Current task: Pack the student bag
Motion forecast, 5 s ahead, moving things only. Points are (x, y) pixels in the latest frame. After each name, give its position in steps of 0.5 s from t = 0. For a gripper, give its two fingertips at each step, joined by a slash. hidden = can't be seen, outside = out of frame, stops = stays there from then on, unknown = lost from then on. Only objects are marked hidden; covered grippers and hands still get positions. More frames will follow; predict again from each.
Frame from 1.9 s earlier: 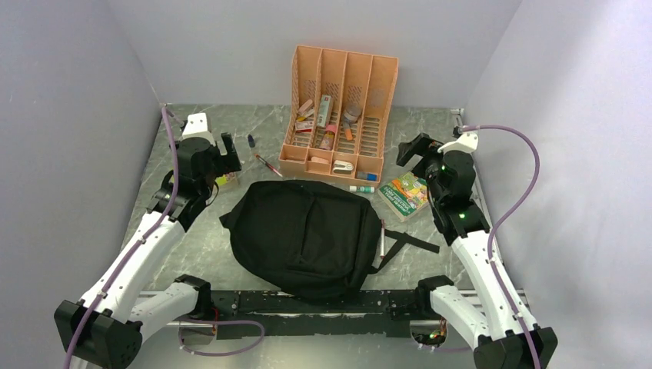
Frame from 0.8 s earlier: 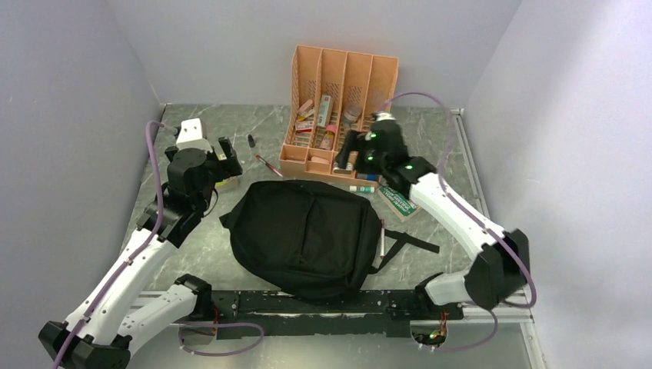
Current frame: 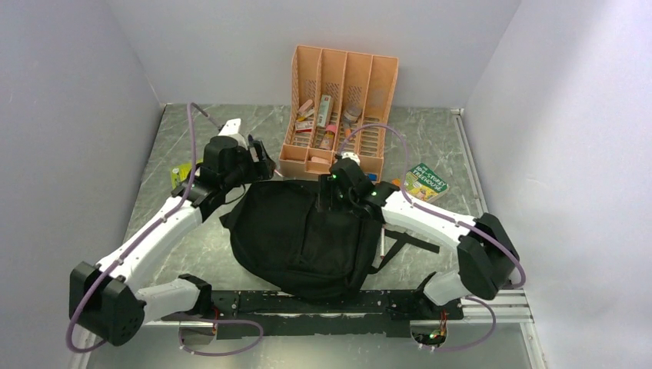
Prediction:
robot's left gripper: (252, 167)/(275, 165) (283, 184)/(303, 180) (291, 192)/(310, 188) (296, 192)/(312, 189) (302, 191)/(314, 188) (307, 192)/(311, 191) (304, 191)/(304, 191) (290, 189)/(290, 189) (274, 182)/(274, 182) (258, 182)/(258, 182) (260, 177)/(261, 177)
robot's right gripper: (317, 204)/(340, 203) (319, 208)/(339, 209) (323, 206)/(339, 208) (324, 213)/(336, 215) (325, 220)/(335, 221) (325, 219)/(336, 220) (326, 220)/(336, 221) (327, 220)/(338, 221) (330, 220)/(341, 222) (330, 220)/(341, 222) (310, 189)/(331, 185)

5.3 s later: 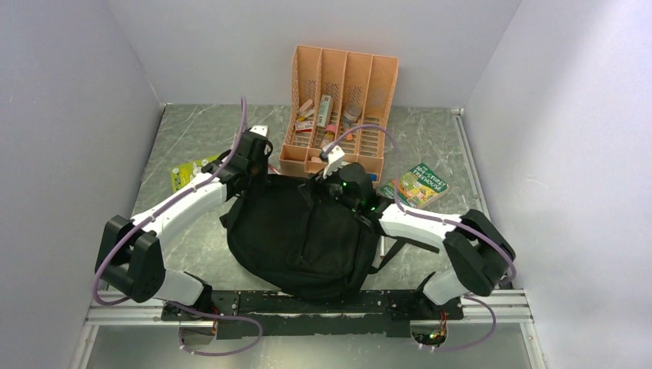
black backpack: (301, 235) (301, 235) (301, 235) (304, 233) (309, 225) (315, 217) (314, 206) (293, 190) stops
white pen with red cap: (382, 239) (382, 239) (382, 239) (382, 239) hidden hidden hidden (370, 236) stops
robot's left gripper: (262, 176)/(262, 176) (262, 177)/(262, 177) (261, 177)/(261, 177) (256, 180)/(256, 180) (252, 160)/(252, 160) (246, 153)/(247, 153) (247, 161)/(248, 161) (249, 113)/(249, 113) (267, 120)/(268, 120) (270, 123)/(270, 123) (271, 127)/(271, 127)
robot's right gripper: (298, 187)/(315, 176) (279, 192)/(286, 174) (269, 184)/(271, 177) (280, 173)/(281, 173) (305, 140)/(305, 140) (338, 136)/(338, 136) (344, 149)/(344, 149) (331, 155)/(335, 152) (323, 169)/(339, 155) (299, 142)/(315, 117) (276, 141)/(283, 114)

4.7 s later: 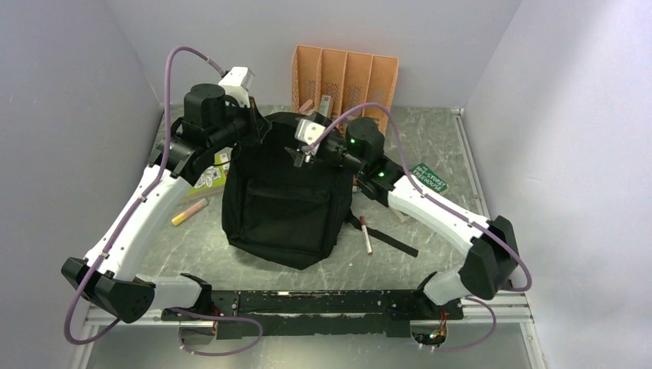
black backpack: (288, 190) (288, 190) (288, 191) (290, 190) (294, 186) (299, 180) (303, 177) (306, 175) (309, 175) stops
robot's left gripper: (270, 125)/(270, 125) (272, 127)/(272, 127) (270, 131)/(270, 131) (261, 136)/(261, 136) (243, 140)/(244, 140) (238, 155)/(239, 155) (237, 164)/(241, 163) (229, 149)/(248, 147) (246, 148)/(266, 147) (254, 170)/(272, 165) (276, 180)/(289, 169)
robot's right gripper: (285, 147)/(295, 120) (272, 139)/(277, 115) (277, 127)/(277, 127) (284, 125)/(284, 125) (297, 117)/(297, 116) (305, 107)/(305, 107) (306, 110)/(307, 110) (310, 107)/(311, 107) (312, 111)/(312, 110) stops

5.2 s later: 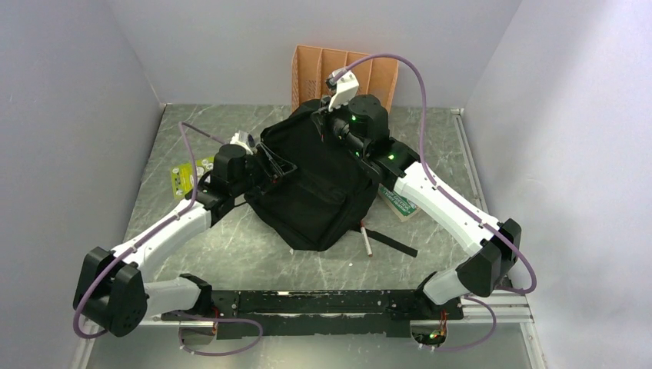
black backpack: (313, 175) (313, 174) (300, 157) (290, 176) (284, 190) (283, 196) (282, 201) stops
white pen with red cap: (366, 236) (366, 236) (361, 234) (347, 240) (338, 244) stops
robot's left gripper: (283, 178)/(295, 167) (294, 172)/(294, 172) (279, 155)/(280, 155) (268, 160)/(268, 160) (271, 176)/(272, 176) (275, 179)/(275, 179) (280, 184)/(281, 184) (281, 184)/(281, 184) (282, 184)/(282, 184) (278, 181)/(290, 181) (313, 184)/(328, 187)
robot's right gripper: (313, 115)/(313, 114) (314, 114)/(315, 114) (317, 107)/(317, 107) (315, 128)/(315, 128) (332, 184)/(333, 184) (335, 193)/(342, 192) (340, 209)/(359, 208) (348, 215)/(363, 215) (355, 217)/(362, 217) (350, 216)/(350, 216) (345, 213)/(345, 213)

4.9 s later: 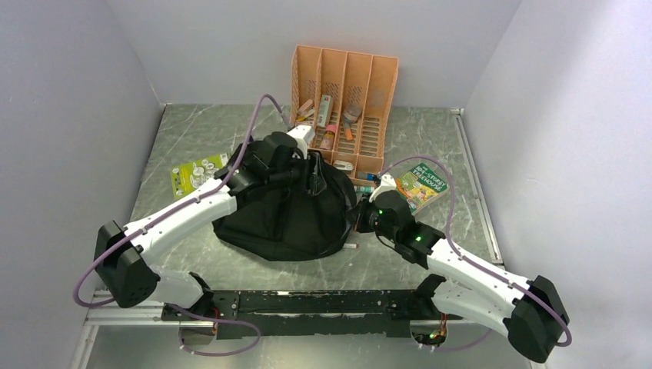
robot's left gripper: (310, 181)/(325, 185) (322, 197)/(341, 200) (330, 202)/(342, 204) (325, 192)/(325, 192) (274, 170)/(275, 170) (242, 171)/(242, 171) (218, 167)/(231, 169) (214, 157)/(232, 159) (281, 170)/(299, 177) (282, 188)/(303, 196) (276, 192)/(295, 200)

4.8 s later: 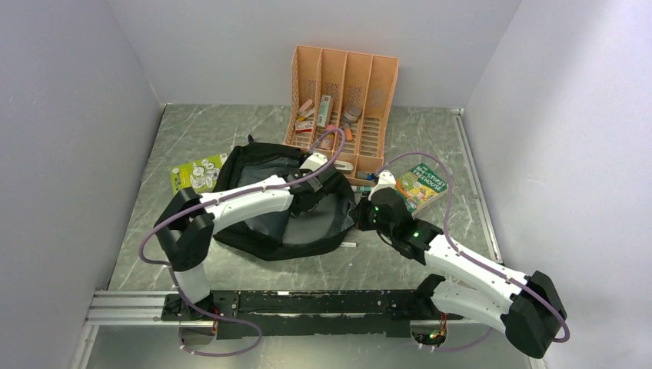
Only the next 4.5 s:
black backpack: (279, 202) (279, 202) (279, 202) (282, 200) (282, 193) (281, 205) (279, 218) (277, 230) stops
robot's left gripper: (280, 192)/(299, 199) (275, 192)/(293, 200) (279, 192)/(287, 196) (283, 188)/(283, 189) (273, 174)/(274, 174) (270, 158)/(271, 159) (255, 176)/(255, 176) (268, 208)/(268, 208) (275, 209)/(280, 211) (279, 186)/(290, 190)
robot's right gripper: (352, 212)/(352, 212) (352, 211)/(353, 211) (354, 212)/(354, 212) (356, 212)/(356, 212) (356, 212)/(356, 212) (349, 192)/(350, 192) (348, 210)/(348, 210) (356, 234)/(357, 234) (354, 231)/(361, 230) (355, 210)/(370, 211)

